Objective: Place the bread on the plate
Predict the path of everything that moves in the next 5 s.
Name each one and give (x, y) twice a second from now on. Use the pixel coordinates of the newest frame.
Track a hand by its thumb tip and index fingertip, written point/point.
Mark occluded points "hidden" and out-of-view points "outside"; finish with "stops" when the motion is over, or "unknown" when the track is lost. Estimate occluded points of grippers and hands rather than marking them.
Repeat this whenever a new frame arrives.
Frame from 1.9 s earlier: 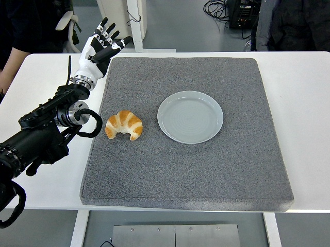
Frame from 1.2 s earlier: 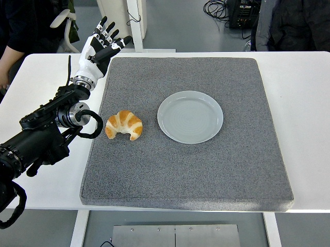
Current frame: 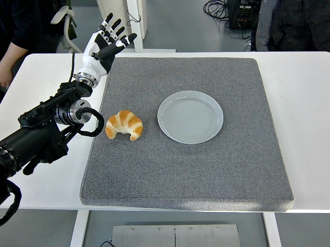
croissant: (124, 124) (124, 124) (124, 124) (124, 124) (124, 124) (124, 124) (124, 125) (125, 122) (123, 113) (122, 90) (118, 61)
white and black robot hand: (136, 35)/(111, 14) (134, 45)/(116, 10) (128, 73)/(122, 32) (123, 106)/(132, 60) (120, 129)/(134, 86) (123, 137)/(135, 95) (131, 137)/(143, 98) (134, 131)/(144, 112) (133, 121)/(143, 107) (130, 98)/(142, 85) (127, 70)/(139, 56)

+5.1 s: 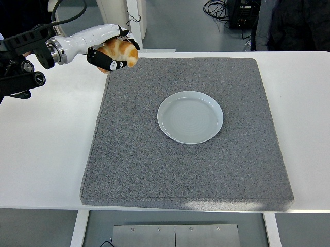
croissant: (117, 54) (138, 44) (194, 65) (198, 78) (187, 100) (181, 107) stops
white and black robot hand: (126, 64)/(139, 49) (148, 53)/(162, 39) (202, 75)/(217, 64) (205, 87)/(220, 76) (194, 109)/(207, 98) (188, 114)/(200, 104) (188, 117)/(200, 106) (188, 119)/(203, 100) (188, 119)/(209, 84) (202, 101)/(222, 54) (206, 53)/(203, 0)

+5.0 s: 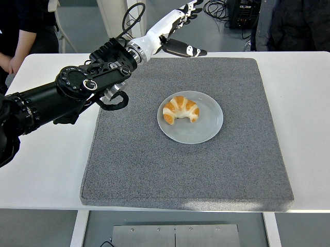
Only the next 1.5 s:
white and black robot hand: (206, 53)/(203, 0) (151, 19)/(125, 0) (140, 29)/(113, 2) (134, 33)/(107, 10)

